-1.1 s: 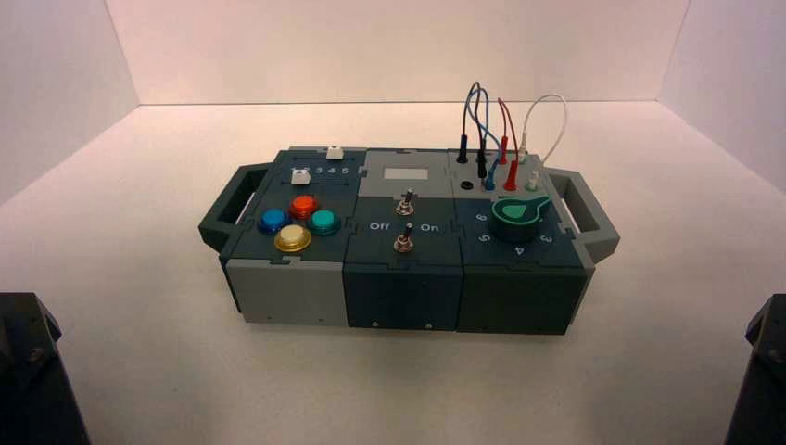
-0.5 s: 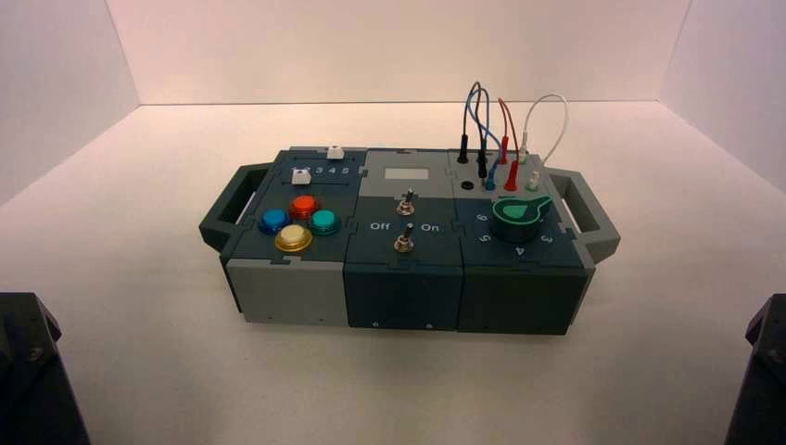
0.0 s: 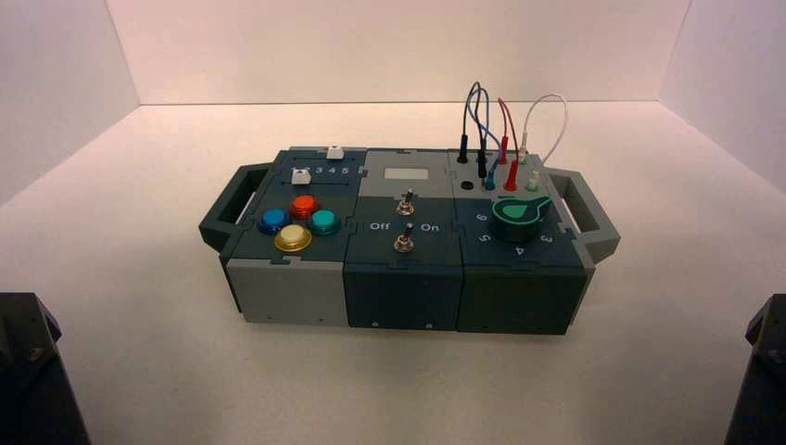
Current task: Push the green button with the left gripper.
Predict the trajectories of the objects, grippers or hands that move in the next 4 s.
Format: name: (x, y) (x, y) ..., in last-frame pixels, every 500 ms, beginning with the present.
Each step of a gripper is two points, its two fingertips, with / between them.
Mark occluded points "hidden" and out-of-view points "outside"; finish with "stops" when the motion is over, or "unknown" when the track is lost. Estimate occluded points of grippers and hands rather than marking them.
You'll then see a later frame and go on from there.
robot's left gripper: outside (241, 21)/(241, 21) (280, 87)/(280, 87) (309, 162)/(309, 162) (336, 193)/(336, 193) (340, 214)/(340, 215) (337, 207)/(338, 207) (342, 197)/(342, 197) (324, 225)/(324, 225)
robot's right gripper: outside outside outside outside (536, 11)/(537, 11) (534, 16)/(534, 16) stops

